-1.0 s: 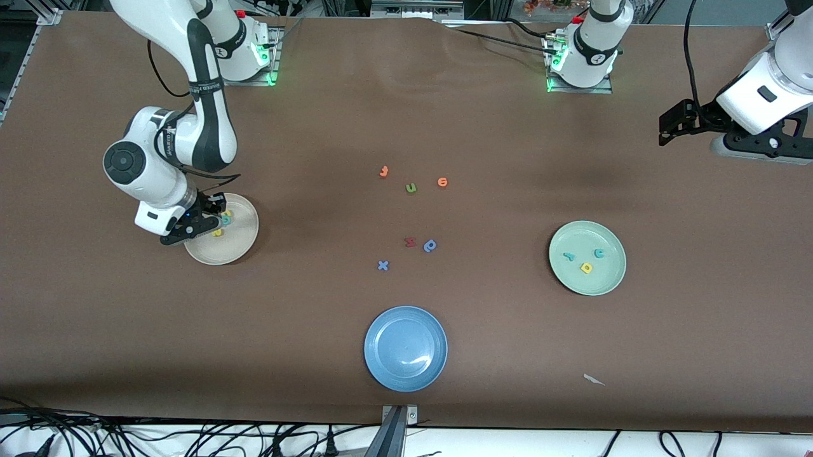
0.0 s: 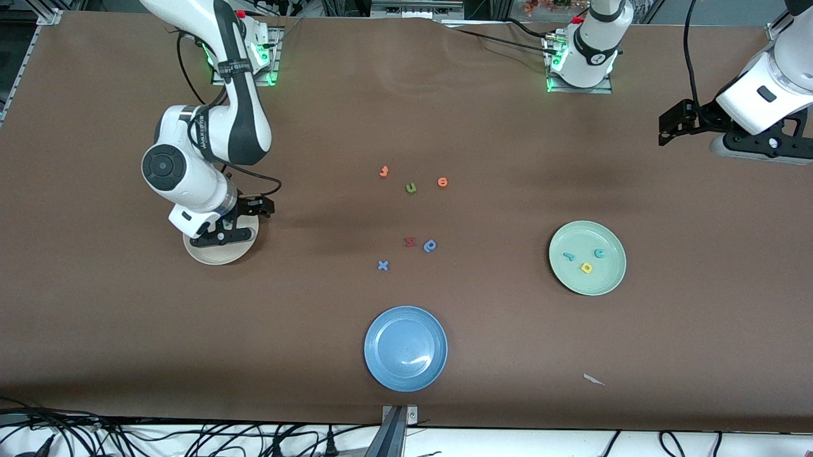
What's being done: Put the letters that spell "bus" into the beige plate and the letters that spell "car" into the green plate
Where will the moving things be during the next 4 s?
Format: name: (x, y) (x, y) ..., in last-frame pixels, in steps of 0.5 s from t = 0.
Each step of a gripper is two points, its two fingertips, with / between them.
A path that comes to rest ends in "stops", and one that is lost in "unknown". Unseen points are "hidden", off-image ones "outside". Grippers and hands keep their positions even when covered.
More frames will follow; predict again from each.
robot's right gripper: (231, 219)/(266, 214) (234, 211)/(272, 206) (184, 189)/(227, 184) (122, 151)/(171, 147) (93, 143)/(144, 140) (78, 138)/(130, 137) (77, 139)/(129, 137) (83, 144)/(134, 143) (83, 144)/(134, 143)

